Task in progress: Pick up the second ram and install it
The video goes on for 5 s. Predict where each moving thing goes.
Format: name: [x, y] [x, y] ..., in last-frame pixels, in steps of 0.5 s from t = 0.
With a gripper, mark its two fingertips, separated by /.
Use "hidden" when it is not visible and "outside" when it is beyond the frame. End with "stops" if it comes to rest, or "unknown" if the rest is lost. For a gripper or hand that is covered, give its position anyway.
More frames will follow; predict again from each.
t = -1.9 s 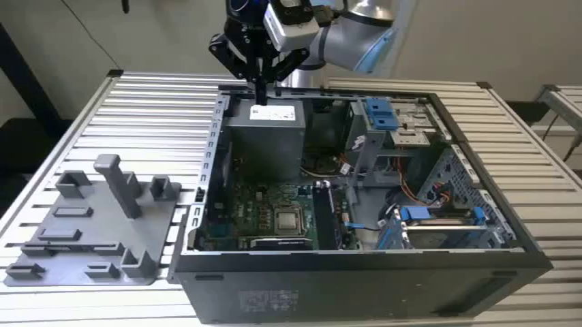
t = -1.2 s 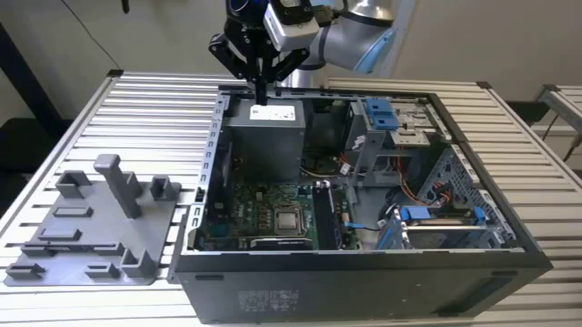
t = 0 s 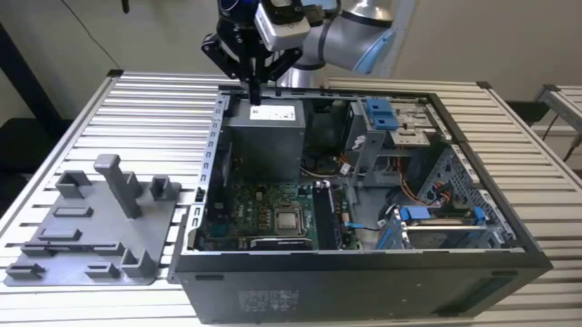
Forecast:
gripper: [255, 101]/[255, 101] [249, 101]/[248, 101] [240, 101]/[240, 101] [230, 101]/[230, 101] [223, 101]/[223, 101] [216, 100]/[215, 100] [208, 100]/[208, 100] [200, 100]/[199, 100] [190, 100]/[190, 100] [185, 100]/[184, 100] [184, 100]/[183, 100]

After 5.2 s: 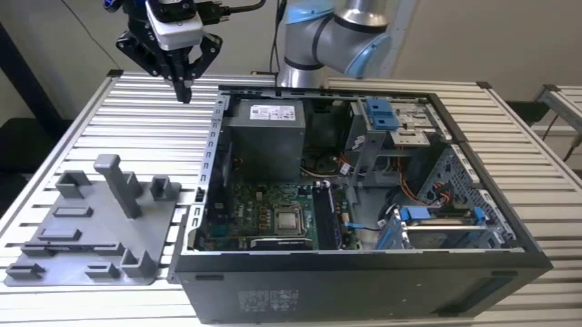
gripper: [184, 100]/[183, 100] [183, 100]/[183, 100] [178, 100]/[177, 100] [174, 100]/[173, 100] [167, 100]/[166, 100] [158, 100]/[157, 100] [150, 100]/[150, 100] [142, 100]/[142, 100] [135, 100]/[134, 100] [129, 100]/[128, 100] [122, 100]/[122, 100]

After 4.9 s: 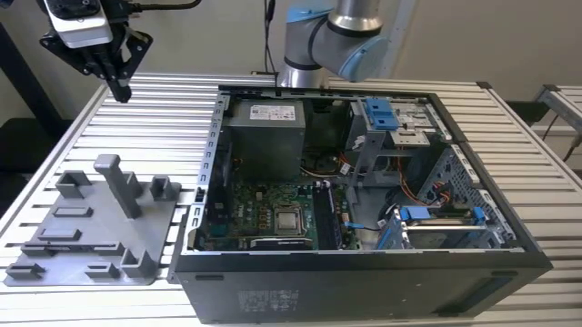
gripper: [123, 100]/[123, 100] [117, 100]/[117, 100] [114, 100]/[114, 100] [111, 100]/[111, 100] [111, 100]/[110, 100] [111, 99]/[111, 99] [108, 99]/[107, 99] [105, 99]/[104, 99] [98, 99]/[98, 99] [91, 99]/[90, 99] [81, 99]/[80, 99]

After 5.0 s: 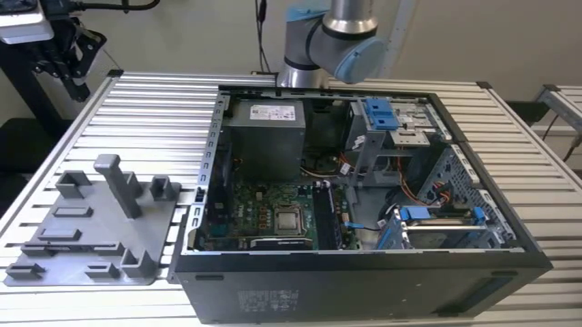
gripper: [81, 99]/[80, 99] [71, 99]/[70, 99] [67, 100]/[67, 100] [67, 100]/[66, 100] [64, 104]/[64, 104] [58, 107]/[58, 107] [47, 110]/[46, 110] [38, 114]/[37, 114] [33, 119]/[33, 119] [30, 124]/[29, 124] [29, 128]/[29, 128]

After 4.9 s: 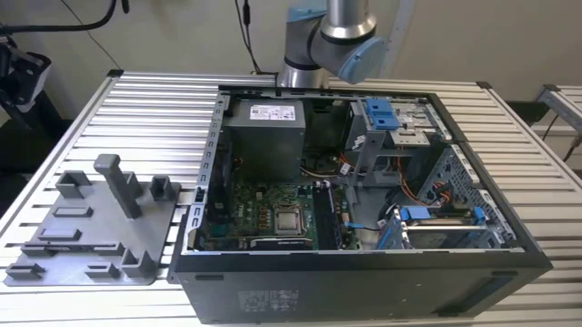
gripper: [29, 127]/[29, 127] [28, 131]/[28, 131] [24, 136]/[24, 136] [20, 142]/[19, 142] [15, 149]/[15, 149] stops

